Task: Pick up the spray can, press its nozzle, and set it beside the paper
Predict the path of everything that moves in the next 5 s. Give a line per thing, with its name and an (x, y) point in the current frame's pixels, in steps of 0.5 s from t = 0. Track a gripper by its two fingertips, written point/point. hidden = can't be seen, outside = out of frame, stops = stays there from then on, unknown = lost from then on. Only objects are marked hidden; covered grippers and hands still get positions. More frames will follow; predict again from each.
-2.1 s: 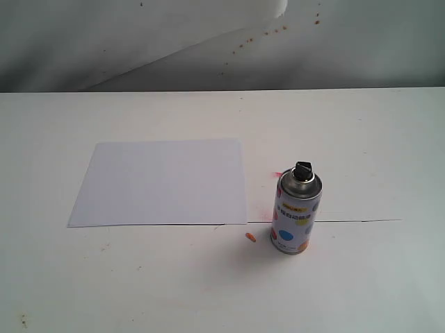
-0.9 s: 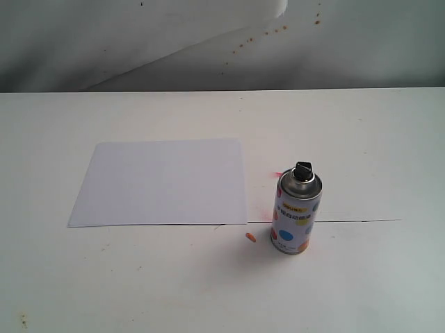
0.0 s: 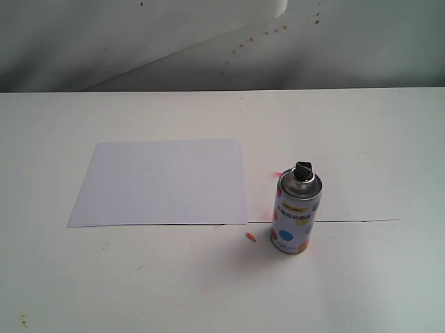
robot's right gripper: outside outside outside (437, 167)/(437, 167) (388, 203)/(388, 203) (350, 234)/(351, 233) (321, 243)/(365, 216) (320, 241)/(364, 213) stops

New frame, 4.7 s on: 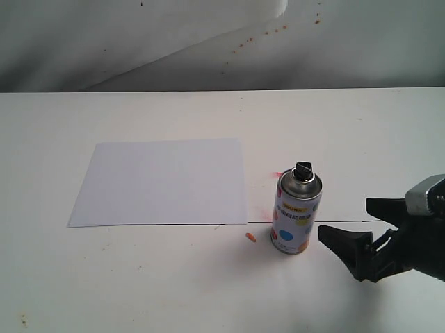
spray can with colorful dots: (296, 210) (296, 210) (296, 210) (296, 210) (296, 210) (296, 210) (296, 210) (296, 210) (296, 209) (298, 206) (307, 174)
robot's right gripper: (321, 240)/(364, 212) (314, 250)/(355, 223) (298, 240)/(336, 206) (292, 240)/(327, 208) (279, 235)/(314, 203) (276, 237)/(309, 206) (267, 234)/(299, 202) (263, 228)/(295, 197) (263, 227)/(295, 196) (270, 217)/(291, 199) (274, 214)/(295, 195)

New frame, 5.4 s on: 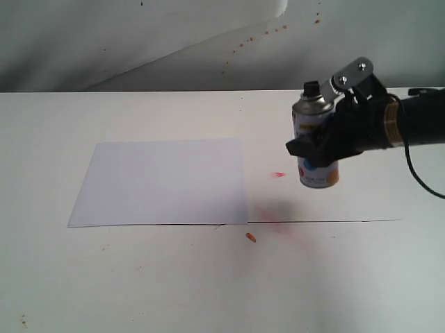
spray can with colorful dots: (316, 138) (304, 99) (300, 100) (290, 107) (283, 104) (276, 101) (239, 129) (220, 145) (211, 152) (205, 158) (205, 158)
robot's right gripper: (284, 159)/(306, 141) (274, 121)/(294, 95) (271, 122)/(290, 94) (263, 129)/(279, 99) (299, 149)/(317, 120) (264, 112)/(277, 79) (227, 171)/(229, 139) (210, 176)/(212, 145) (198, 190)/(197, 157) stops

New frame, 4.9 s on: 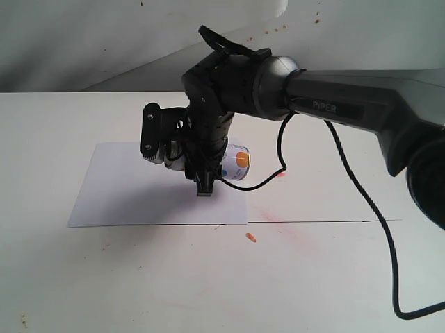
spray can with colorful dots: (205, 158) (205, 158) (215, 153) (216, 152) (216, 150) (213, 148) (210, 149) (217, 153) (221, 152) stops
robot's left gripper: outside outside outside (24, 125)/(24, 125) (92, 101)/(92, 101) (147, 124)/(147, 124) (167, 139)/(167, 139) (175, 154)/(175, 154) (185, 165)/(185, 165) (192, 155)/(192, 155) (202, 159)/(202, 159)
robot's right gripper: (197, 189)/(197, 157) (197, 189)/(197, 157) (206, 185)/(208, 153) (211, 183)/(214, 152) (209, 181)/(210, 148) (209, 179)/(209, 147) (206, 183)/(206, 151) (208, 185)/(208, 153) (217, 180)/(218, 149) stops

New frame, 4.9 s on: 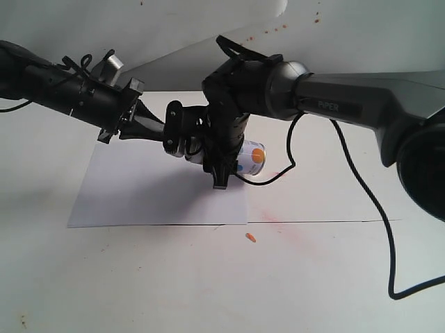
spray can with colorful dots: (222, 153) (224, 155) (226, 156) (227, 157) (233, 145) (264, 115) (323, 91) (326, 95) (306, 110) (299, 121) (295, 132)
robot's left gripper: (202, 159)/(202, 159) (204, 171)/(204, 171) (209, 167)/(209, 167) (210, 164)/(210, 164) (197, 155)/(197, 155) (82, 95)/(82, 95) outside outside outside outside outside
robot's right gripper: (215, 183)/(216, 152) (215, 185)/(216, 154) (217, 187)/(217, 156) (217, 187)/(217, 156) (216, 187)/(216, 156) (258, 138)/(273, 111) (293, 102)/(325, 96) (302, 120)/(337, 104) (273, 121)/(306, 109) (269, 134)/(300, 122) (269, 143)/(299, 132)

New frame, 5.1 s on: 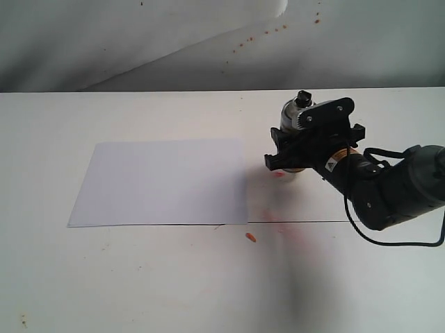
spray can with colorful dots: (295, 134) (295, 140) (296, 144) stops
robot's left gripper: outside outside outside (1, 177)/(1, 177) (1, 177)/(1, 177) outside outside stops
robot's right gripper: (269, 143)/(300, 132) (270, 150)/(300, 139) (269, 154)/(299, 145) (262, 153)/(304, 141) (264, 90)/(316, 77) outside (421, 21)/(421, 21) (437, 2)/(437, 2) (439, 2)/(439, 2) (441, 3)/(441, 3) outside

